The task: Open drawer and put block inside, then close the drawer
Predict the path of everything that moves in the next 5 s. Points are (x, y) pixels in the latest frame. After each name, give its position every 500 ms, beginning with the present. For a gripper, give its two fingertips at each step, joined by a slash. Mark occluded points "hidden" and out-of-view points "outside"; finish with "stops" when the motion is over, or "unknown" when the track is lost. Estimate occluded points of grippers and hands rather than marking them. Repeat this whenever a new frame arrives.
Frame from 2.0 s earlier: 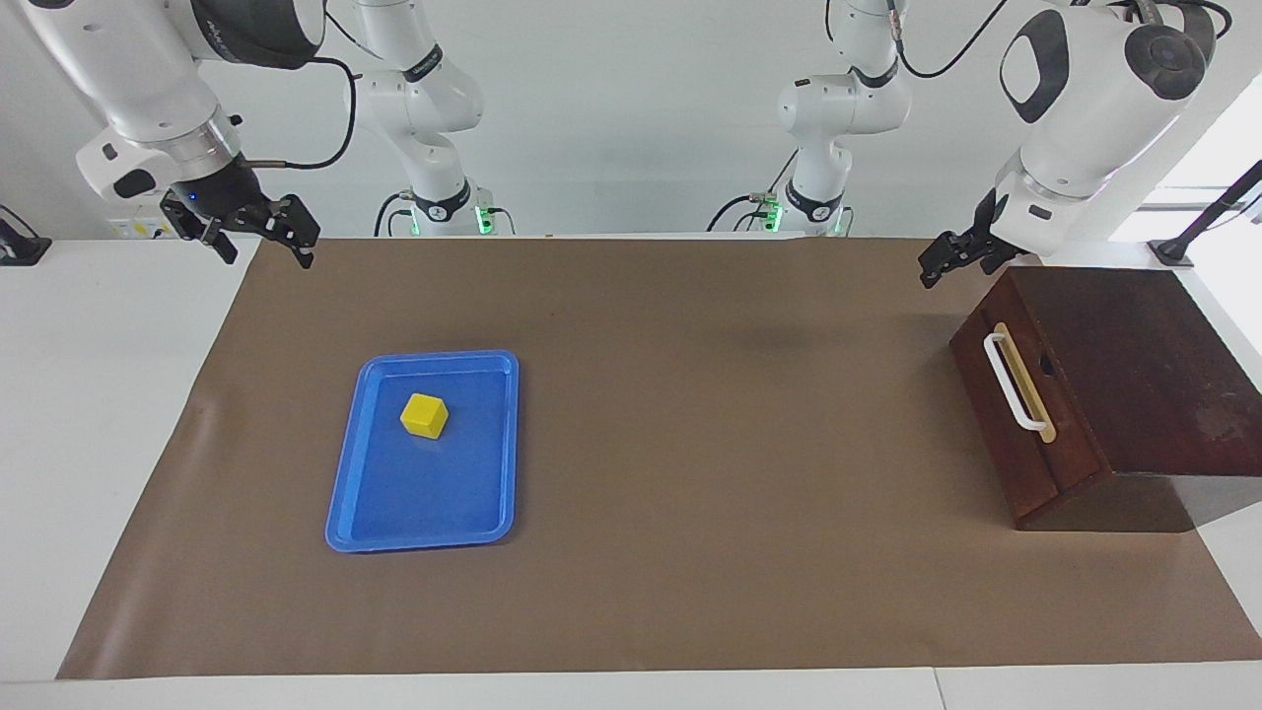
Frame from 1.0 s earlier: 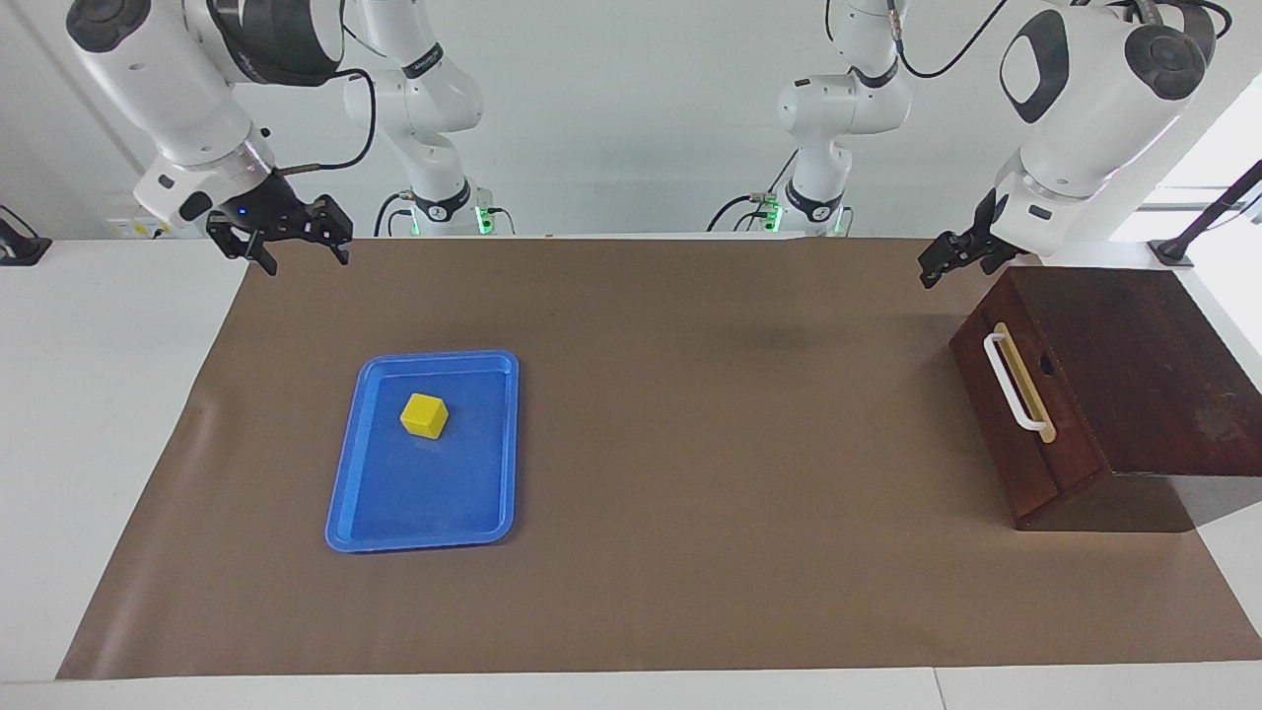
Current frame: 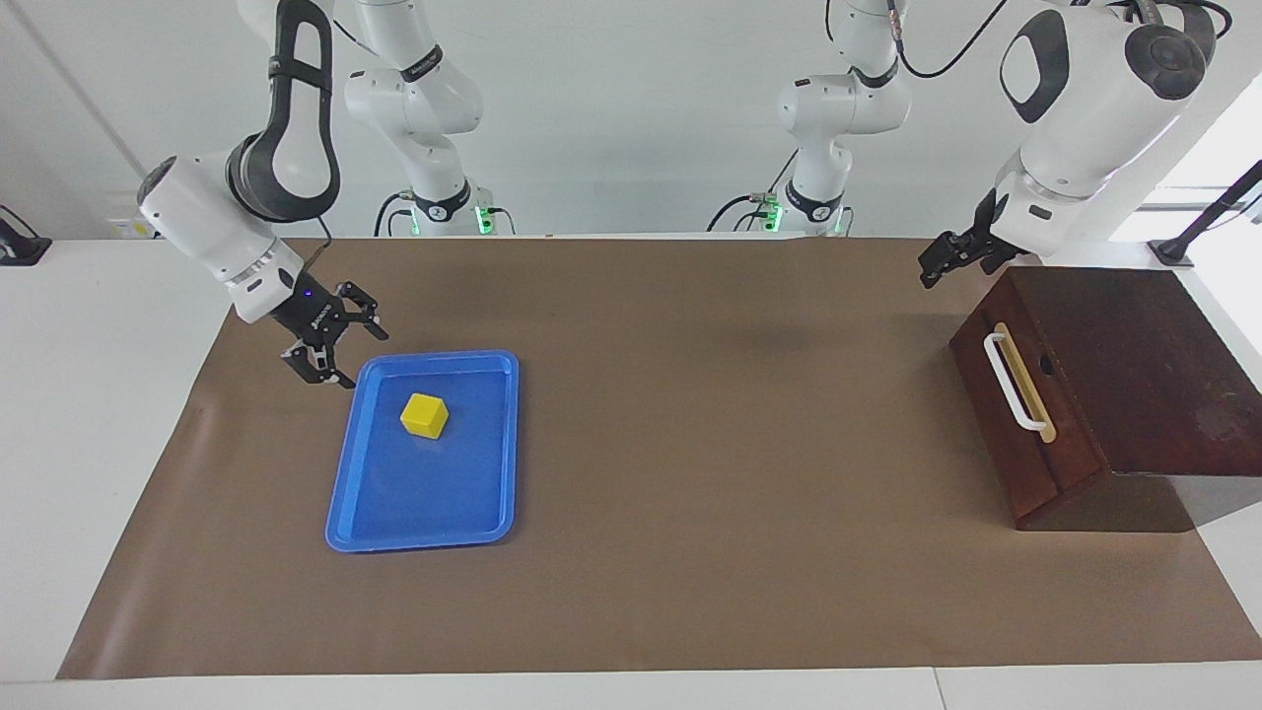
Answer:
yellow block: (424, 414) (424, 414) (424, 414) (424, 414) (424, 414) (426, 414) (431, 414) (529, 397) (622, 370) (689, 355) (711, 348)
wooden drawer with white handle: (1108, 387) (1108, 387) (1108, 387) (1108, 387) (1108, 387) (1108, 387) (1105, 387) (1046, 391) (1019, 392) stops
robot's left gripper: (930, 282)/(985, 268) (930, 282)/(985, 268) (930, 282)/(985, 268) (952, 313)/(1009, 298) (950, 380)/(1013, 366) (968, 398)/(1032, 387) (949, 407)/(1009, 396) (881, 418)/(939, 404) (866, 420)/(923, 405) (877, 400)/(927, 373) (840, 405)/(846, 356)
robot's right gripper: (355, 387)/(385, 343) (374, 398)/(397, 354) (401, 418)/(419, 374) (409, 432)/(424, 387) (412, 431)/(426, 388) (419, 426)/(427, 400) (428, 431)/(437, 404) (529, 408)/(534, 377) (642, 380)/(642, 350) (700, 363)/(700, 336) (708, 358)/(707, 331)

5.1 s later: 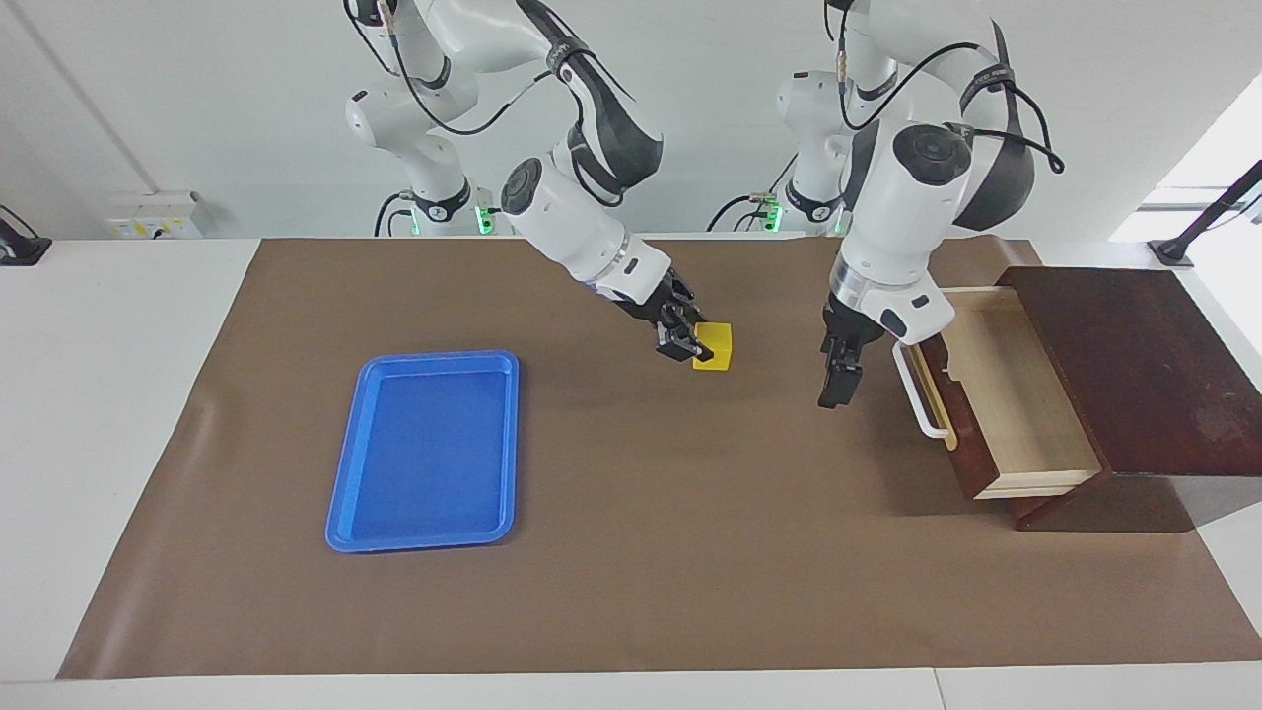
yellow block: (712, 347) (716, 351) (717, 351) (718, 350) (718, 349) (780, 342) (902, 330) (988, 338) (975, 371) stops
robot's left gripper: (828, 403)/(828, 353) (741, 379)/(740, 331) (746, 375)/(742, 328) (733, 371)/(730, 336) (733, 369)/(731, 342) (745, 367)/(741, 339) (928, 349)/(914, 321) (1030, 368)/(1014, 340) (992, 390)/(978, 363) (1019, 390)/(992, 342) (917, 405)/(898, 354)
robot's right gripper: (709, 357)/(707, 330) (713, 362)/(712, 334) (715, 361)/(714, 334) (715, 361)/(714, 333) (715, 361)/(714, 333) (700, 371)/(702, 319) (578, 404)/(596, 347) (403, 399)/(453, 350) (288, 310)/(356, 282) (251, 220)/(322, 217) (245, 235)/(317, 235)

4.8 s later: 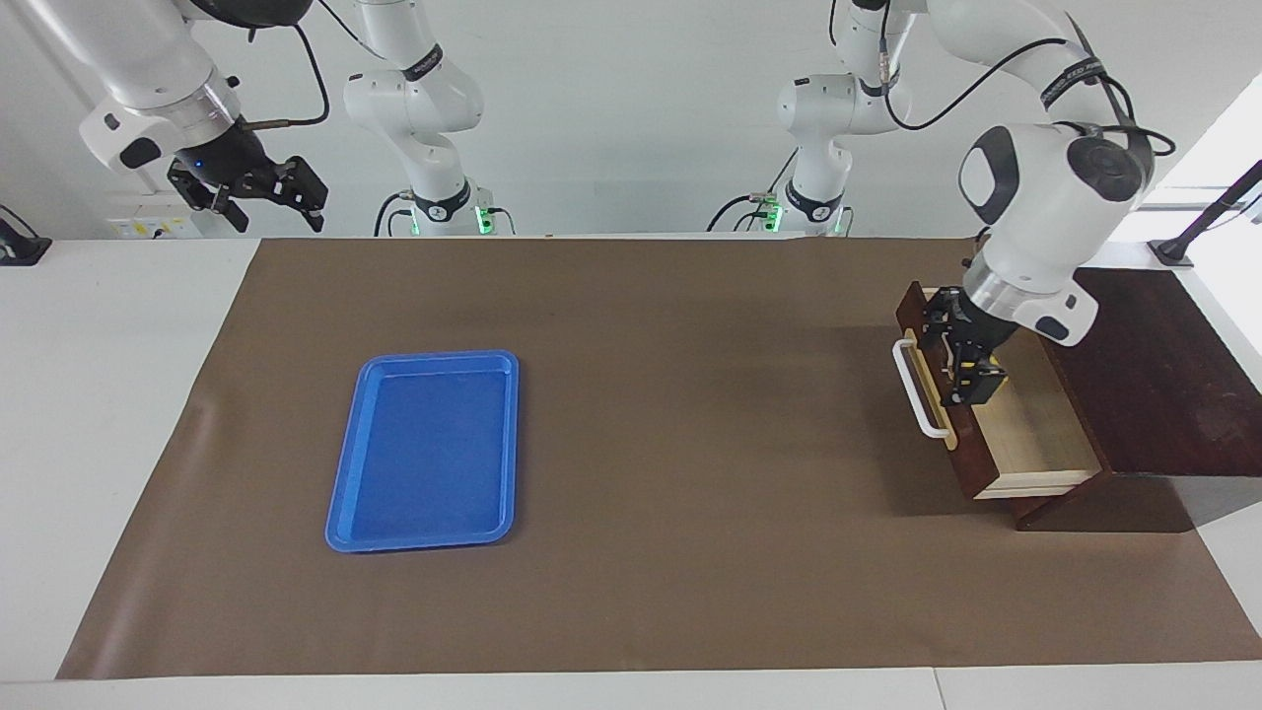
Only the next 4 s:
wooden drawer with white handle: (1016, 392) (1020, 391) (1063, 389) (1100, 387) stops
robot's left gripper: (954, 401)/(930, 349) (935, 407)/(914, 357) (999, 401)/(975, 353) (1050, 394)/(1027, 347) (1059, 354)/(1050, 309) (1008, 313)/(1041, 279) (1009, 291)/(1057, 269) (980, 284)/(1037, 270) (968, 282)/(1027, 272)
robot's right gripper: (245, 226)/(316, 226) (246, 257)/(320, 255) (253, 274)/(325, 272) stops

